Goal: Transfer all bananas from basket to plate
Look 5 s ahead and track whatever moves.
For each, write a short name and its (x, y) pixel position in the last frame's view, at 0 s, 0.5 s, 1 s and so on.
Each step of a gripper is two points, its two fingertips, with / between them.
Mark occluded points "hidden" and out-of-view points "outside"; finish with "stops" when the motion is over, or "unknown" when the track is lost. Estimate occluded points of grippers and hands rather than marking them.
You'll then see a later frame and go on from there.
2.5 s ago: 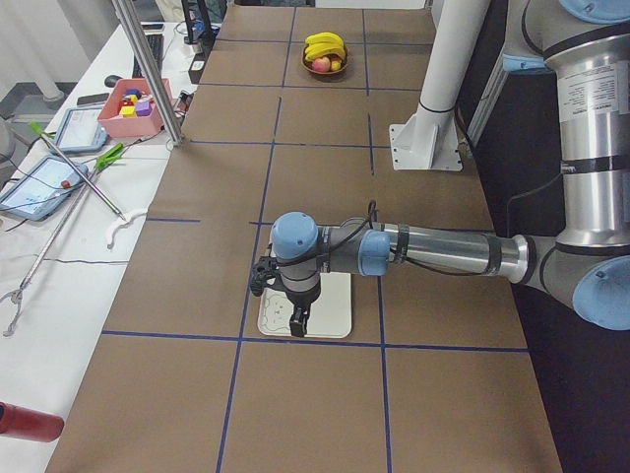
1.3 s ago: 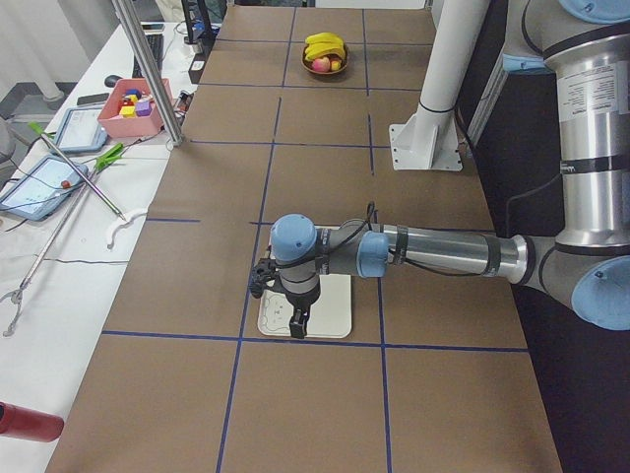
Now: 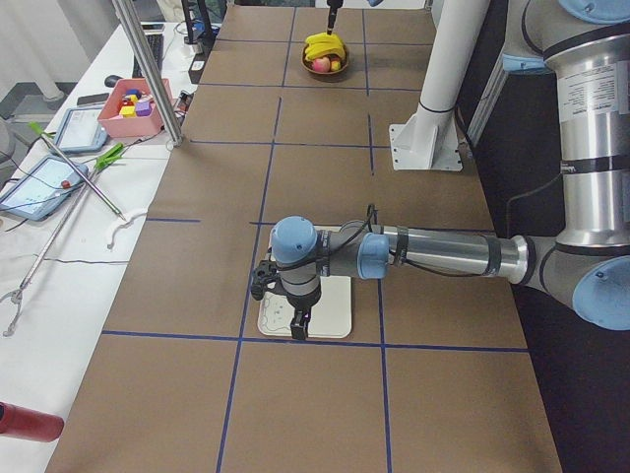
bright yellow banana: (325, 39) (325, 39) (324, 38) (324, 38) (316, 32) (308, 26) (298, 29) (290, 48) (291, 75) (291, 102) (291, 106)
robot's left gripper: (304, 335)/(312, 301) (303, 334)/(312, 301) (303, 334)/(312, 301) (303, 334)/(312, 301) (303, 333)/(312, 299) (291, 316)/(302, 284) (260, 284)/(274, 256) (263, 235)/(267, 208) (281, 176)/(279, 151) (281, 145)/(276, 120) (281, 129)/(272, 105)
robot's right gripper: (330, 35)/(332, 26) (330, 41)/(331, 32) (330, 43)/(331, 37) (331, 41)/(331, 37) (327, 27)/(326, 23) (316, 22)/(314, 19) (301, 34)/(299, 32) (295, 55)/(294, 53) (290, 84)/(289, 83) (294, 101)/(293, 101) (300, 110)/(299, 111)

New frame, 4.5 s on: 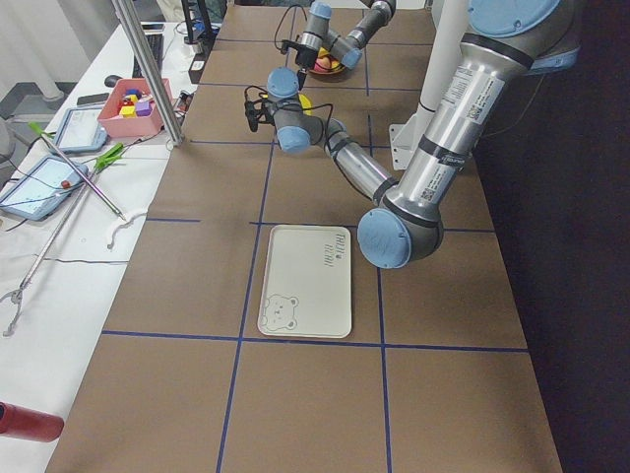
bright yellow banana: (291, 102) (291, 106) (294, 108) (299, 108) (296, 110) (294, 112) (290, 117) (275, 159) (275, 204) (284, 249) (292, 295)
robot's left gripper: (281, 145)/(276, 120) (281, 129)/(272, 105) (290, 120)/(281, 96) (291, 120)/(282, 100) (289, 118)/(283, 103) (286, 115)/(283, 106) (279, 122)/(275, 115) (265, 160)/(261, 152) (267, 228)/(264, 219) (280, 286)/(276, 278) (284, 318)/(279, 306)
robot's right gripper: (294, 101)/(293, 101) (300, 110)/(299, 111) (302, 112)/(301, 113) (303, 113)/(302, 114) (304, 113)/(303, 114) (303, 112)/(302, 113) (298, 100)/(296, 104) (286, 91)/(287, 91) (282, 73)/(283, 70) (287, 60)/(286, 53) (289, 57)/(288, 50)

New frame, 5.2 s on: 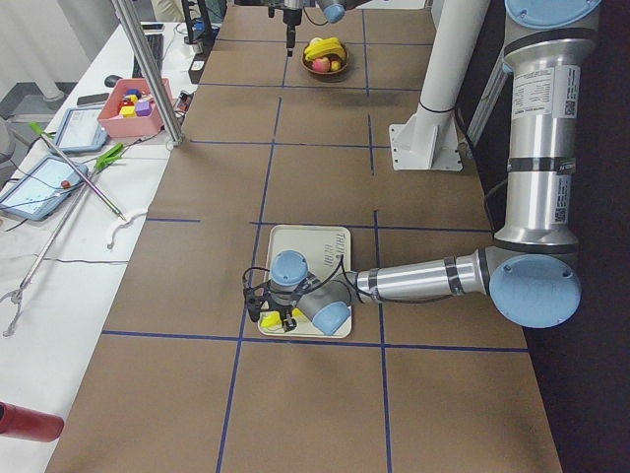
golden yellow banana: (324, 45) (324, 45) (324, 45) (324, 45) (324, 45) (324, 45) (324, 41) (317, 53) (309, 68) (301, 83) (295, 95)
robot's left gripper: (285, 324)/(279, 305) (279, 321)/(273, 292) (276, 313)/(271, 284) (275, 312)/(270, 283) (275, 312)/(270, 283) (275, 312)/(270, 283) (275, 312)/(270, 282) (269, 297)/(267, 268) (254, 253)/(255, 224) (256, 187)/(254, 159) (267, 144)/(263, 118)
robot's right gripper: (291, 57)/(290, 49) (306, 48)/(304, 39) (329, 44)/(325, 34) (338, 52)/(333, 41) (339, 56)/(335, 48) (337, 56)/(335, 51) (337, 48)/(336, 44) (329, 47)/(327, 44) (315, 63)/(314, 61) (311, 88)/(311, 86) (305, 105)/(305, 104)

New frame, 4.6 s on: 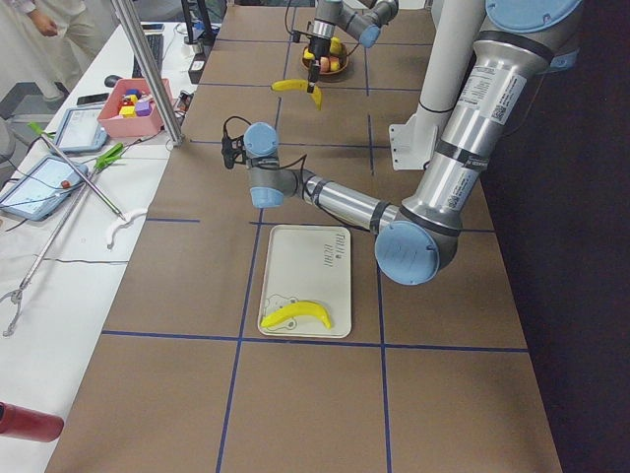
golden yellow banana: (298, 88) (294, 97) (290, 107) (288, 110) (288, 111) (285, 130) (287, 175) (290, 233) (293, 285) stops
robot's left gripper: (260, 172)/(257, 145) (271, 137)/(266, 111) (284, 120)/(280, 95) (285, 116)/(282, 98) (282, 114)/(280, 104) (280, 126)/(278, 117) (266, 174)/(263, 165) (276, 245)/(273, 236) (280, 290)/(276, 279) (278, 296)/(271, 269) (261, 256)/(257, 227)
robot's right gripper: (309, 93)/(309, 91) (304, 110)/(304, 108) (304, 115)/(303, 114) (304, 116)/(303, 115) (305, 115)/(304, 114) (303, 108)/(302, 106) (296, 105)/(297, 101) (292, 102)/(293, 95) (291, 102)/(292, 94) (290, 98)/(291, 90) (299, 75)/(298, 66)

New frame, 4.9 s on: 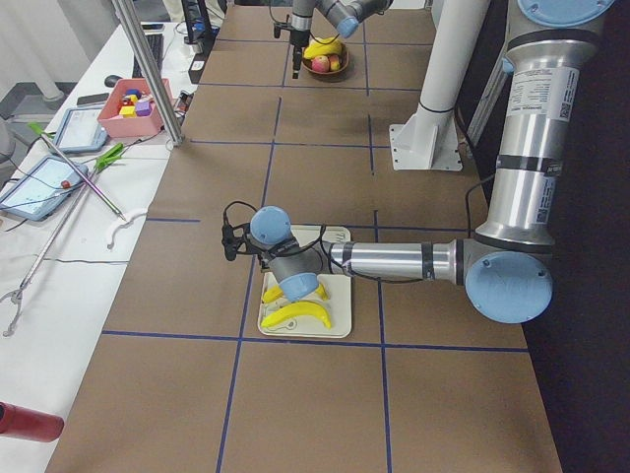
curved yellow banana: (322, 46) (322, 46) (322, 46) (322, 46) (322, 46) (322, 46) (322, 46) (321, 45) (320, 43) (313, 33) (306, 23)
robot's left gripper: (264, 263)/(259, 234) (262, 225)/(259, 197) (266, 217)/(263, 190) (267, 216)/(263, 189) (267, 216)/(264, 189) (267, 216)/(264, 189) (267, 216)/(264, 189) (267, 217)/(264, 189) (267, 216)/(264, 189) (269, 216)/(265, 189) (268, 209)/(265, 183)
robot's right gripper: (295, 79)/(295, 71) (316, 59)/(312, 48) (330, 49)/(324, 39) (330, 42)/(324, 34) (328, 44)/(323, 36) (329, 44)/(325, 37) (331, 47)/(327, 41) (332, 48)/(329, 44) (331, 45)/(328, 42) (327, 26)/(324, 23) (314, 27)/(311, 24)

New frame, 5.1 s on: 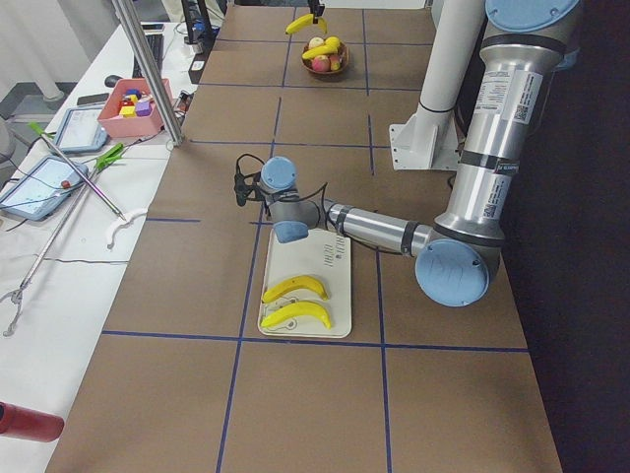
curved yellow banana: (305, 22) (303, 48) (301, 74) (298, 100) (301, 104) (303, 106) (303, 111) (298, 121) (292, 131) (293, 187) (293, 223)
robot's left gripper: (268, 207)/(265, 180) (266, 182)/(265, 155) (264, 146)/(260, 119) (267, 122)/(262, 96) (283, 118)/(279, 92) (293, 118)/(289, 94) (291, 111)/(289, 103) (286, 119)/(284, 111) (276, 151)/(273, 143) (273, 198)/(269, 190) (283, 248)/(279, 240)
robot's right gripper: (313, 29)/(310, 26) (302, 59)/(301, 57) (298, 93)/(298, 91) (307, 107)/(307, 106) (311, 110)/(310, 109) (310, 110)/(310, 109) (310, 110)/(310, 109) (311, 103)/(309, 101) (301, 96)/(301, 92) (294, 89)/(295, 80) (297, 73)/(295, 63)

